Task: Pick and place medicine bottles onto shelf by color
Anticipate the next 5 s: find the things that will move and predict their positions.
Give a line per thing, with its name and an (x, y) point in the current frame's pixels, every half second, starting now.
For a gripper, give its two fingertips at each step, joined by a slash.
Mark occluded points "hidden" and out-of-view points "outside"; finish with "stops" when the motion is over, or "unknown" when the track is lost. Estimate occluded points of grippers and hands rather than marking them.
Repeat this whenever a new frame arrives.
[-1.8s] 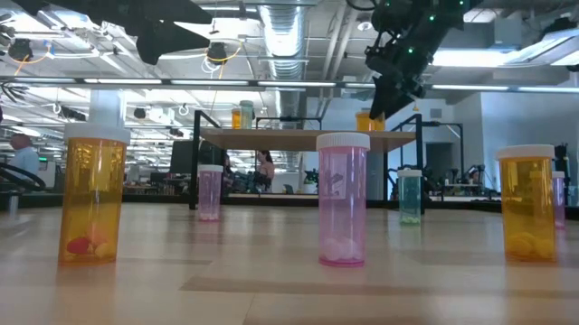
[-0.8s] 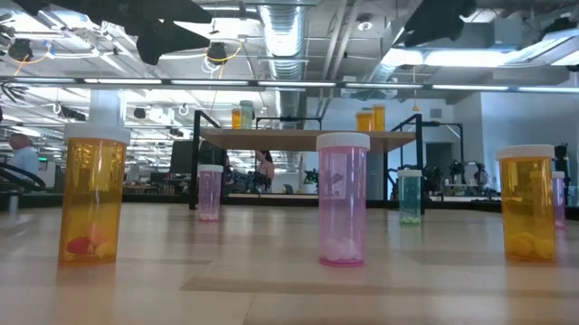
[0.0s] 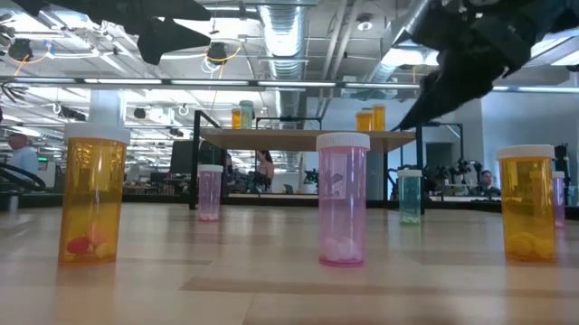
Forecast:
teal pill bottle: (410, 197) (410, 197) (410, 197) (386, 176) (362, 131) (338, 81) (332, 97) (333, 115) (339, 121) stops
robot's right gripper: (409, 120)/(401, 127) (405, 172)/(399, 175) (408, 190)/(403, 192) (392, 164)/(389, 168) (343, 65)/(343, 72) (337, 69)/(340, 73) (330, 88)/(333, 92) (328, 108)/(332, 111) (334, 118)/(338, 119) (335, 119)/(340, 121) (331, 110)/(338, 114)

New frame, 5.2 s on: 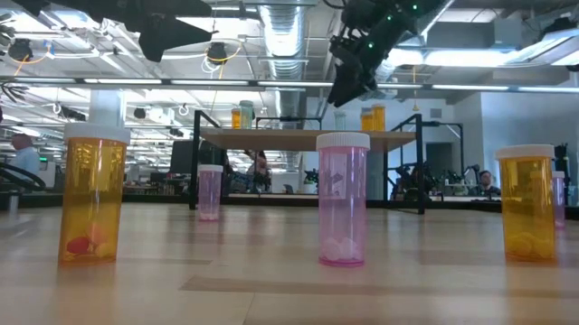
pink pill bottle: (209, 192) (209, 192) (209, 192) (209, 192) (209, 192) (209, 192) (215, 184) (240, 145) (260, 104) (260, 54) (267, 82)
robot's left gripper: (211, 36)/(211, 14) (212, 45)/(208, 22) (226, 67)/(216, 42) (216, 130)/(208, 117) (221, 170)/(216, 167) (216, 179)/(213, 178) (215, 181)/(213, 180) (236, 158)/(235, 155) (261, 88)/(262, 86) (254, 40)/(257, 37) (264, 75)/(267, 74)
robot's right gripper: (328, 100)/(335, 104) (334, 39)/(338, 49) (373, 5)/(367, 26) outside/(366, 9) outside/(362, 17) stops

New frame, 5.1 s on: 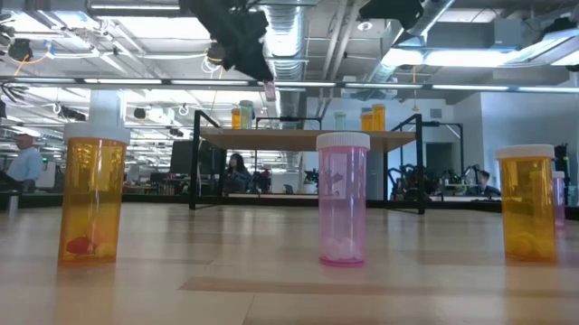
pink pill bottle: (269, 88) (270, 114) (265, 119) stops
robot's left gripper: (266, 83)/(269, 81) (271, 110)/(274, 109) (265, 119)/(267, 118) (263, 121)/(266, 120) (262, 121)/(266, 120) (263, 119)/(267, 118) (261, 114)/(266, 114) (258, 72)/(264, 67) (255, 34)/(258, 25) (235, 14)/outside (240, 10)/outside
robot's right gripper: outside/(362, 15) outside/(363, 16) outside/(363, 16) outside/(363, 16) outside/(363, 16) outside/(363, 16) outside/(363, 16) outside/(363, 16) outside/(364, 14) outside/(366, 14) outside/(378, 2)

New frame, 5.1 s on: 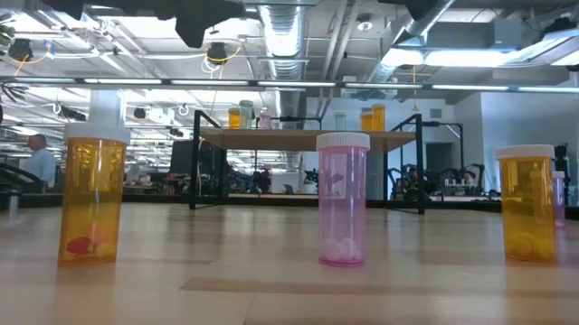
pink pill bottle: (555, 200) (555, 200) (555, 200) (555, 200) (555, 200) (554, 199) (554, 199) (542, 186) (441, 105) (383, 94) (342, 103)
robot's left gripper: (242, 9)/outside (244, 5)/outside (247, 1)/outside (247, 2)/outside (247, 1)/outside (247, 1)/outside (247, 3)/outside (247, 2)/outside (247, 2)/outside outside (237, 2)/outside
robot's right gripper: outside/(378, 0) outside (474, 30)/(451, 61) (539, 93)/(528, 110) (529, 129)/(526, 136) (539, 161)/(536, 165) (549, 187)/(546, 189) (536, 183)/(535, 186) (446, 96)/(446, 109) (330, 36)/(333, 46) (313, 80)/(316, 84)

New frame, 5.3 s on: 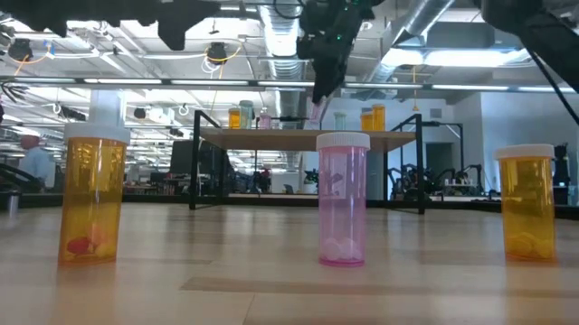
pink pill bottle: (318, 109) (324, 115) (325, 119) stops
robot's left gripper: (220, 7)/outside outside outside outside outside outside outside outside outside stops
robot's right gripper: (315, 101)/(317, 104) (322, 110)/(324, 112) (321, 113)/(323, 115) (319, 123)/(322, 126) (319, 118)/(323, 123) (325, 88)/(330, 94) (328, 23)/(328, 38) (387, 4)/(372, 31) (512, 1)/(453, 50) (546, 130)/(475, 154) (557, 183)/(489, 193)

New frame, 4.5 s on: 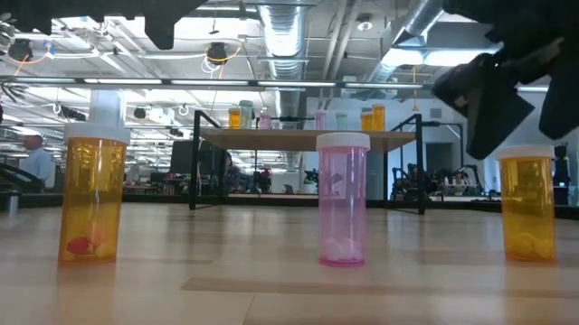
orange pill bottle: (527, 203) (527, 203) (527, 201) (404, 98) (341, 66) (317, 80) (297, 97) (296, 118) stops
robot's right gripper: (546, 130)/(475, 154) (557, 183)/(489, 193) (536, 180)/(497, 187) (415, 69)/(398, 83) (323, 17)/(320, 28) (296, 39)/(297, 45) (295, 90)/(298, 94) (294, 108)/(297, 112) (297, 111)/(300, 114) stops

